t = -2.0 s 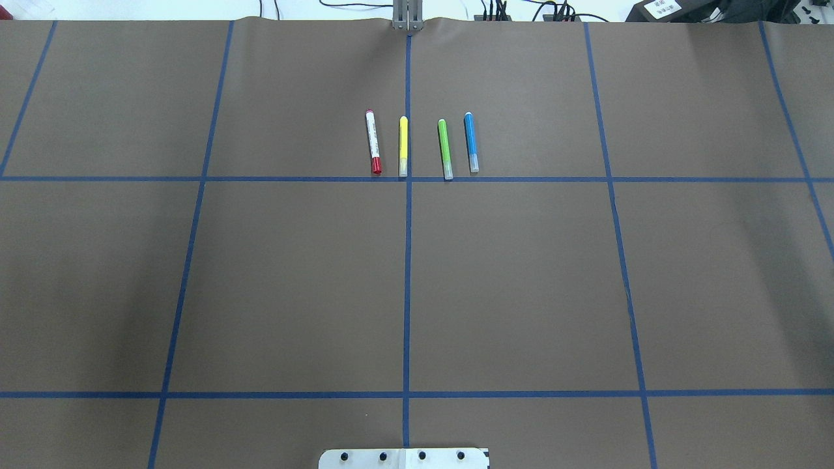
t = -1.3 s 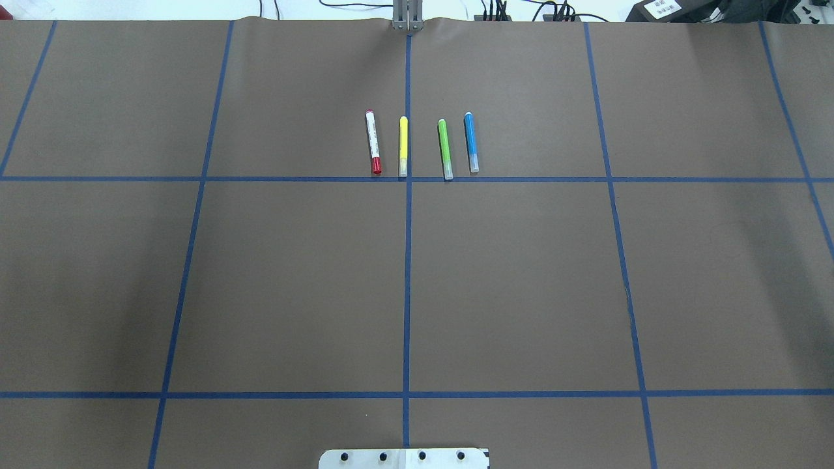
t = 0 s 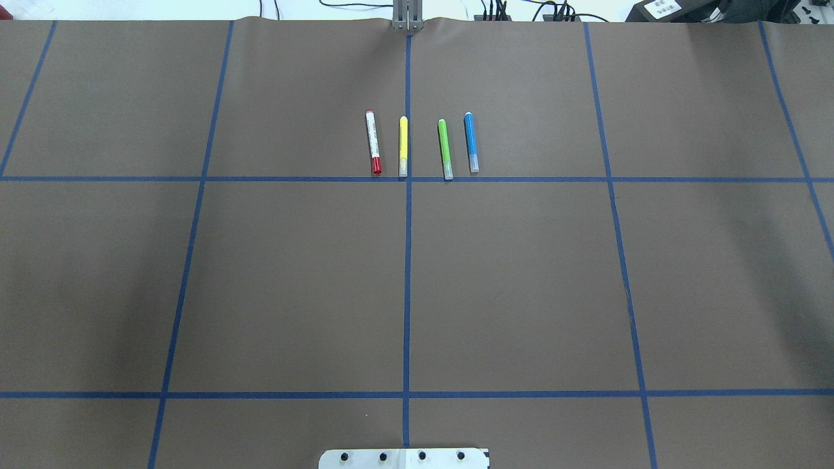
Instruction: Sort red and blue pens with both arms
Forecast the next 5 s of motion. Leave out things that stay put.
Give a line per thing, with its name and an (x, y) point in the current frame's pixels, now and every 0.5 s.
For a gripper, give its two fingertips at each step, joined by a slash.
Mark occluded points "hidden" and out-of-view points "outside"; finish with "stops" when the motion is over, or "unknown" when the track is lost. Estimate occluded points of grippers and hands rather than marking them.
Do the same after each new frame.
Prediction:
robot's left gripper: outside outside outside (28, 75)/(82, 79) (211, 124)/(261, 121) (310, 139)/(358, 137) (345, 154)/(387, 152) (350, 156)/(387, 154) (359, 154)/(387, 153) stops
robot's right gripper: outside outside outside (766, 94)/(820, 105) (702, 100)/(757, 106) (661, 110)/(715, 115) (650, 114)/(703, 120) stops

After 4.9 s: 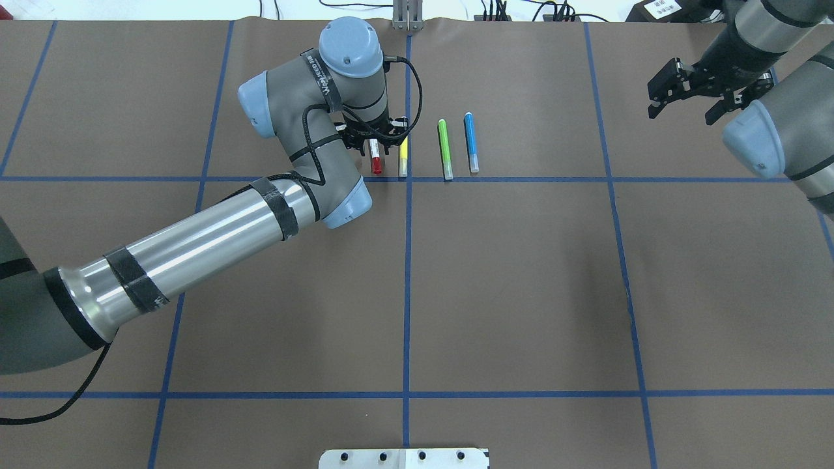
white marker with red cap: (373, 142) (373, 142) (373, 142) (373, 142) (374, 142) (367, 125) (337, 98) (293, 75) (259, 57) (239, 45) (238, 44)
robot's left gripper: (364, 152)/(386, 151) (365, 154)/(386, 153) (366, 158)/(386, 156) (367, 160)/(386, 159) (373, 161)/(383, 160) (372, 150)/(380, 149) (342, 119)/(350, 117) (304, 92)/(312, 89) (257, 69)/(266, 67) (249, 58)/(257, 55) (249, 57)/(257, 55)
robot's right gripper: (650, 116)/(703, 122) (651, 117)/(703, 123) (651, 117)/(704, 123) (652, 117)/(705, 123) (654, 115)/(707, 121) (655, 114)/(708, 121) (646, 116)/(699, 121) (584, 123)/(636, 122) (506, 126)/(554, 127) (465, 134)/(510, 135) (448, 149)/(491, 149)

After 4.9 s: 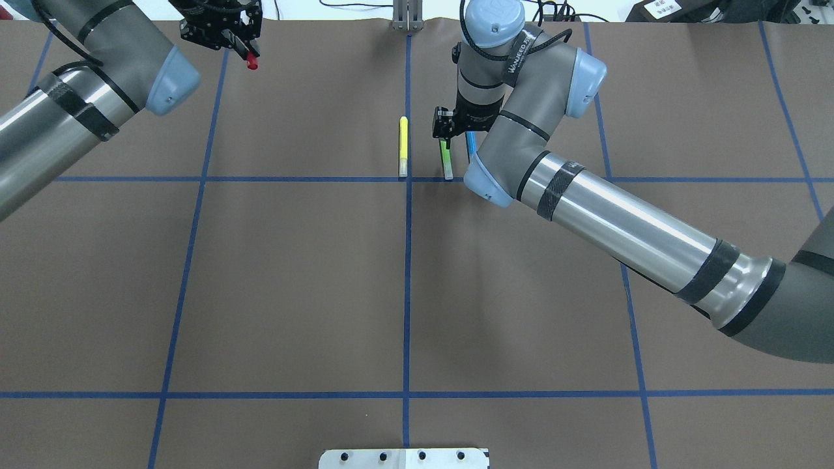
robot's right gripper: (450, 146)/(493, 146) (452, 155)/(489, 154) (463, 158)/(485, 157) (465, 158)/(484, 158) (461, 157)/(481, 156) stops

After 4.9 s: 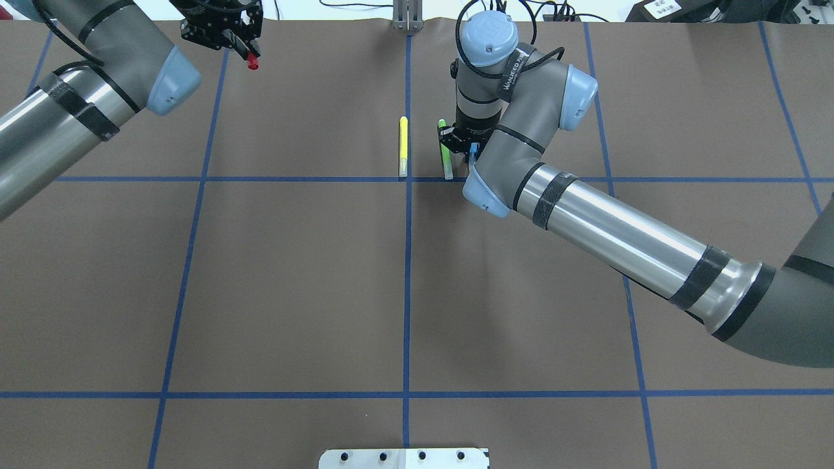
white marker with red cap: (238, 44) (227, 46) (166, 64) (85, 102) hidden hidden hidden hidden hidden hidden hidden
blue pen: (473, 142) (482, 127) (535, 121) (597, 128) (669, 147) hidden hidden hidden hidden hidden hidden
robot's left gripper: (249, 57)/(257, 55) (246, 57)/(254, 55) (190, 72)/(199, 69) (81, 120)/(89, 117) outside outside outside outside outside outside outside
robot's right gripper: (467, 160)/(476, 160) (466, 144)/(474, 144) (515, 133)/(524, 134) (587, 145)/(597, 147) (664, 173)/(674, 174) (754, 171)/(764, 169) (832, 180)/outside outside outside outside outside

